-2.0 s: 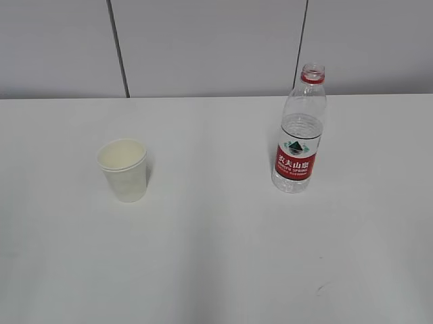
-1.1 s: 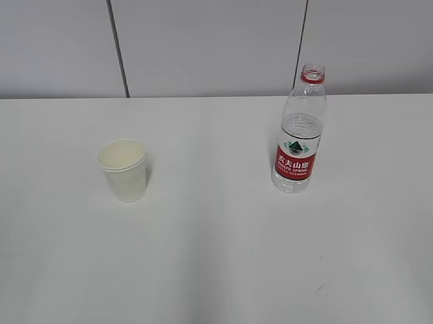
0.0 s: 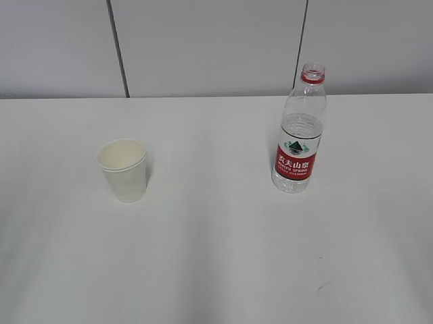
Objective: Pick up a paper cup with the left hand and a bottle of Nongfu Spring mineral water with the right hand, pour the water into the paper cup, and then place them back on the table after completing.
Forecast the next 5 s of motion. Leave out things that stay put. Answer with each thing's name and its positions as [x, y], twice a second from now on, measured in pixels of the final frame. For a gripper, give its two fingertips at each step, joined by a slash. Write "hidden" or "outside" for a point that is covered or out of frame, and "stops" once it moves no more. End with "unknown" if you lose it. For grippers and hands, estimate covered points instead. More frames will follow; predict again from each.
robot's left gripper: outside outside outside outside/[3, 156] [30, 153]/[47, 158] [57, 187]/[72, 193] [67, 220]/[81, 226] [79, 184]/[113, 199] [103, 182]/[134, 195] [116, 171]/[145, 180] [120, 171]/[140, 177]

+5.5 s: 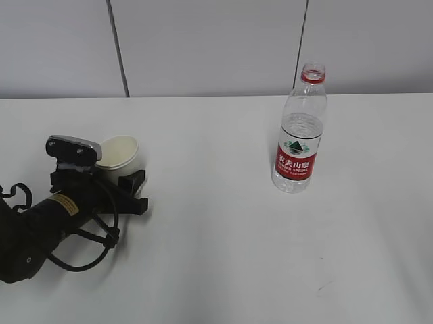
robot's right gripper: outside outside [429, 143]/outside [379, 142]/[420, 136] [351, 164]/[387, 154] [345, 165]/[381, 154] [329, 148]/[366, 137] [322, 123]/[358, 111] [300, 139]/[331, 130] [285, 143]/[314, 133] [273, 142]/[299, 132]

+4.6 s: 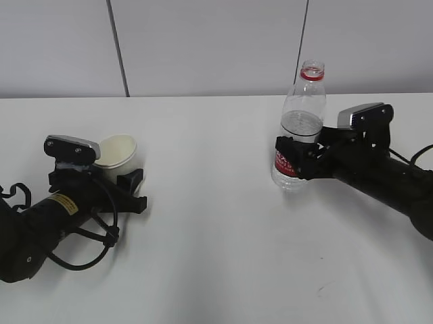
white paper cup: [119, 165] [120, 166] [141, 176] [162, 185] [190, 181] [207, 183] [218, 191] [221, 193] stops
clear water bottle with red label: [300, 130] [298, 130] [297, 130] [296, 130] [295, 130] [290, 133] [287, 133] [283, 133] [280, 130] [277, 127] [274, 124]
robot's left gripper: [119, 171]/[138, 176] [119, 171]/[138, 176] [133, 174]/[150, 181] [165, 186]/[181, 197] [195, 183]/[210, 195] [213, 185]/[227, 199] [224, 192]/[238, 208] [226, 194]/[239, 211] stops
robot's right gripper: [281, 143]/[309, 133] [274, 142]/[299, 132] [277, 141]/[296, 133] [277, 141]/[296, 134] [277, 144]/[294, 136] [276, 148]/[292, 133] [274, 148]/[286, 128] [272, 145]/[282, 123] [275, 140]/[283, 116] [272, 131]/[279, 107] [276, 128]/[281, 104]

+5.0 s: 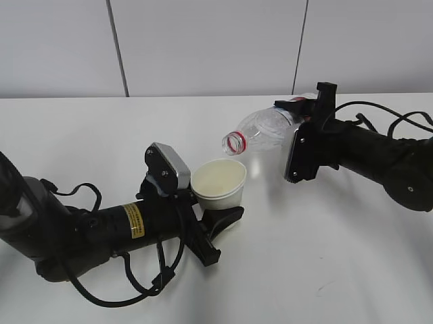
white paper cup: [219, 195] [219, 195] [219, 195] [219, 195] [219, 196] [219, 197] [219, 197] [218, 197] [217, 193] [215, 189] [210, 185]
clear water bottle with red label: [274, 124] [273, 117] [272, 118] [272, 118] [272, 117] [272, 117] [273, 116] [273, 115] [274, 115] [280, 113] [287, 104]
robot's left gripper: [224, 196]/[237, 212] [224, 195]/[237, 212] [224, 196]/[237, 212] [224, 196]/[237, 212] [223, 196]/[237, 213] [223, 196]/[237, 213] [223, 198]/[236, 214] [223, 198]/[236, 214] [222, 193]/[236, 209] [220, 190]/[233, 205] [217, 188]/[232, 202]
robot's right gripper: [276, 128]/[281, 104] [275, 120]/[280, 96] [276, 120]/[280, 96] [276, 118]/[279, 95] [276, 117]/[279, 94] [277, 116]/[279, 93] [278, 115]/[280, 92] [278, 115]/[281, 92] [275, 116]/[281, 92] [272, 121]/[284, 98] [273, 116]/[291, 101]

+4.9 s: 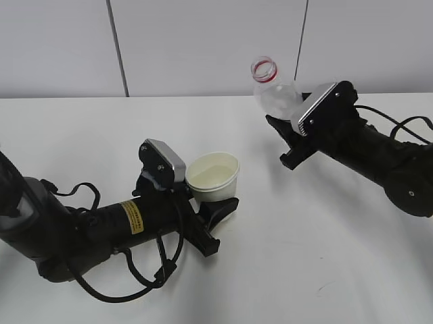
white paper cup: [213, 187] [201, 179] [174, 169] [142, 156] [121, 149] [115, 152] [115, 153] stops
clear water bottle with red label: [286, 105] [291, 102] [293, 101] [294, 101] [294, 101] [294, 101] [294, 101] [294, 101] [294, 101] [295, 101] [296, 105]
robot's left gripper: [218, 188]/[232, 203] [208, 181]/[223, 194] [179, 171]/[194, 181] [146, 158]/[162, 166] [120, 151]/[137, 158] [117, 153]/[134, 160] [117, 156]/[134, 162] [115, 156]/[135, 163] [108, 155]/[134, 163] [97, 167]/[124, 175] [81, 160]/[110, 168]
robot's right gripper: [273, 116]/[290, 99] [275, 116]/[294, 105] [276, 114]/[295, 106] [276, 114]/[295, 106] [276, 114]/[295, 106] [276, 114]/[295, 106] [276, 114]/[295, 106] [276, 113]/[295, 106] [276, 113]/[295, 106] [276, 114]/[296, 106] [279, 114]/[299, 107]

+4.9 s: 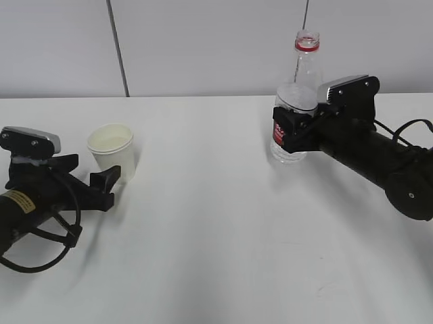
clear water bottle with red label: [297, 101] [295, 119] [296, 121] [296, 122] [295, 122] [294, 123] stops
robot's left gripper: [84, 163]/[113, 171] [80, 159]/[110, 167] [80, 159]/[110, 167] [80, 159]/[110, 167] [80, 159]/[110, 167] [80, 159]/[110, 167] [80, 159]/[110, 167] [78, 157]/[108, 165] [72, 146]/[103, 155] [50, 153]/[84, 160] [3, 169]/[42, 173]
robot's right gripper: [279, 112]/[299, 105] [278, 129]/[297, 123] [278, 132]/[297, 127] [278, 133]/[297, 127] [277, 135]/[296, 129] [270, 139]/[298, 130] [271, 149]/[300, 141] [287, 150]/[318, 144] [309, 154]/[343, 145] [348, 159]/[383, 153] [397, 176]/outside

